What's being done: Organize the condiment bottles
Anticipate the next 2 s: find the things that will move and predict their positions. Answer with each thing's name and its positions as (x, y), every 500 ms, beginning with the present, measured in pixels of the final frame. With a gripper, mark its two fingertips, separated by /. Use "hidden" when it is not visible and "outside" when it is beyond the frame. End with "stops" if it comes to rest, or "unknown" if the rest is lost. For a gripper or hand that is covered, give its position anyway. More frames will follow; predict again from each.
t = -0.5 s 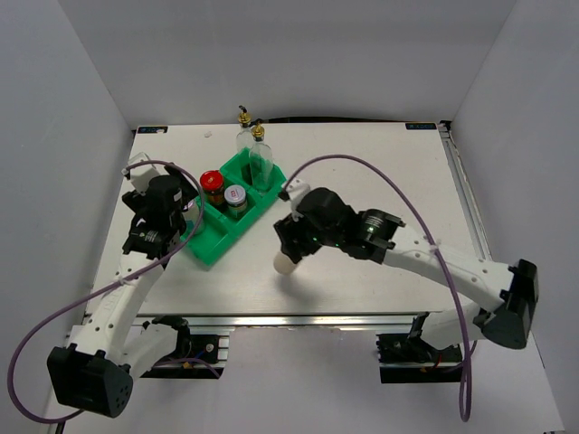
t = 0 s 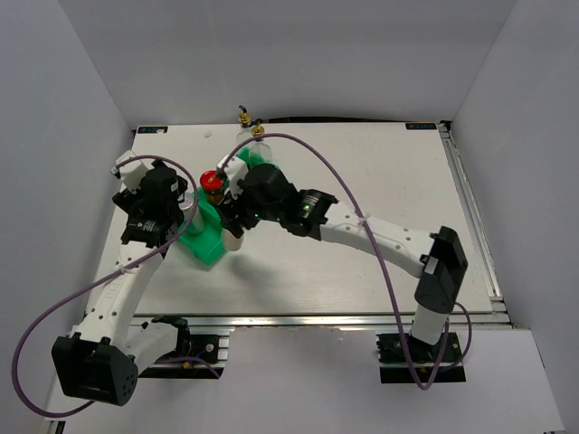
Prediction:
white shaker with silver lid: (231, 232) (208, 223) stops
robot's left gripper: (140, 202)/(165, 180) (131, 206)/(154, 183) stops
robot's right gripper: (221, 223)/(237, 203) (198, 216)/(214, 197) (194, 219)/(209, 201) (188, 215)/(206, 193) (269, 192)/(296, 175)

